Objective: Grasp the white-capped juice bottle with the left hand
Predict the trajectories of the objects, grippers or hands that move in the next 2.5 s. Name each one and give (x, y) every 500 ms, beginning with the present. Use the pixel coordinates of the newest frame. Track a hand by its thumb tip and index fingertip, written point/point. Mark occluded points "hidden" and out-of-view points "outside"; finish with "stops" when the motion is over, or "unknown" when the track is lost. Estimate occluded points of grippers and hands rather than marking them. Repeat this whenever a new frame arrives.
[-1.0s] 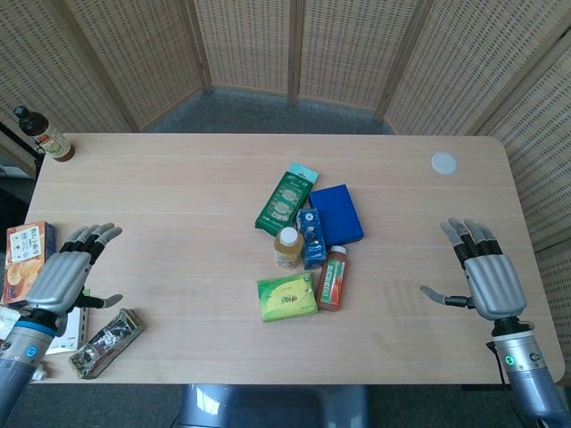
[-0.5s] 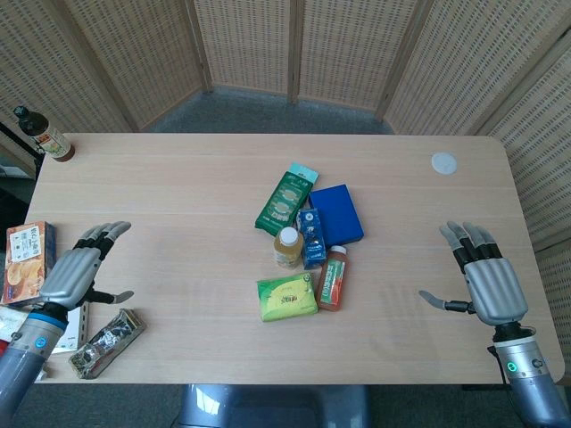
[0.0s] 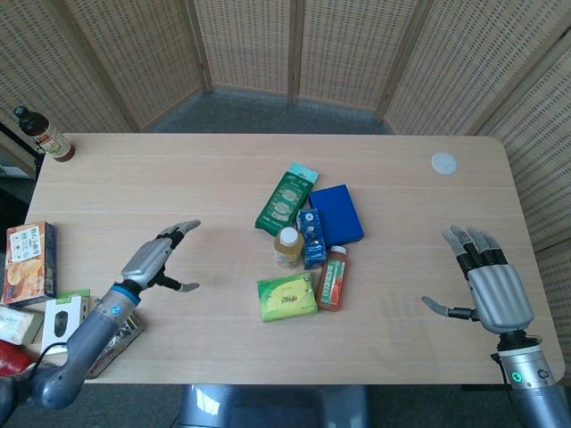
white-capped yellow juice bottle: (288, 248) (288, 248) (288, 248) (287, 245) (277, 229) (246, 176)
left hand: (199, 285)/(200, 222) (261, 270)/(262, 211) (291, 264)/(289, 213) (299, 258)/(297, 226) (291, 235)/(285, 210) (256, 183)/(252, 150)
right hand: (422, 298)/(443, 232) (435, 302)/(461, 237) (444, 305)/(471, 240) (450, 308)/(477, 242) (445, 307)/(472, 242) (442, 311)/(468, 246)

